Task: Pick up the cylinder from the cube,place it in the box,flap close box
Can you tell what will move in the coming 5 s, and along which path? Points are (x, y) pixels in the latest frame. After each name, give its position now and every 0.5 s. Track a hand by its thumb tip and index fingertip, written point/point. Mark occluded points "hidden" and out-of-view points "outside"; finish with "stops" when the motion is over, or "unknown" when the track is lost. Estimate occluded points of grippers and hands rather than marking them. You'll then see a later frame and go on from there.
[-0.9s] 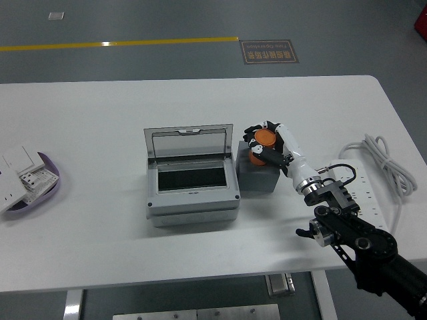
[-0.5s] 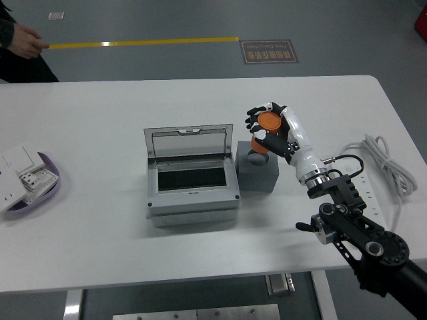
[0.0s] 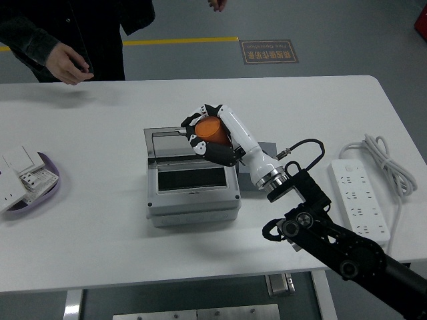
orange cylinder: (213, 133) (195, 162) (198, 175) (193, 177) hidden hidden hidden hidden hidden hidden hidden
transparent hinged box lid: (189, 142) (189, 142) (189, 142) (189, 142) (189, 142) (189, 143) (189, 148) (191, 172) (191, 177) stops
white and black robot hand: (193, 139)/(182, 125) (179, 173)/(171, 163) (188, 184)/(180, 171) (182, 186)/(171, 169) (172, 155)/(164, 136) (180, 133)/(173, 115) (189, 144)/(182, 127) (185, 184)/(181, 156) (203, 162)/(198, 141) (260, 119)/(258, 102) (289, 118)/(287, 97)
human hand on the left: (88, 68)/(93, 75) (142, 121)/(136, 148) (160, 129)/(146, 162) (160, 129)/(146, 163) (161, 129)/(146, 163) (162, 129)/(146, 163) (162, 130)/(146, 163) (161, 134)/(143, 166) (57, 59)/(46, 87) outside outside
human hand on the right: (210, 4)/(220, 11) (201, 121)/(236, 139) (210, 125)/(235, 154) (210, 125)/(234, 154) (211, 125)/(235, 154) (211, 125)/(234, 154) (212, 126)/(235, 154) (215, 132)/(242, 148) (134, 91)/(148, 101) outside outside

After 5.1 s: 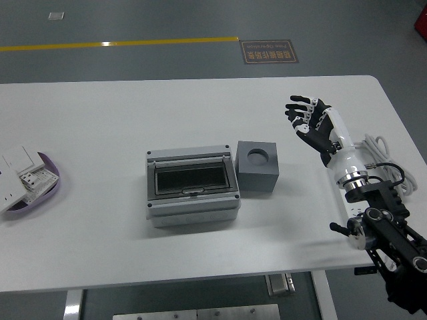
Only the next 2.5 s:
white and black robot hand: (293, 120)/(291, 97) (297, 125)/(295, 101) (301, 127)/(298, 103) (300, 127)/(297, 105) (294, 125)/(290, 105) (295, 125)/(291, 105)

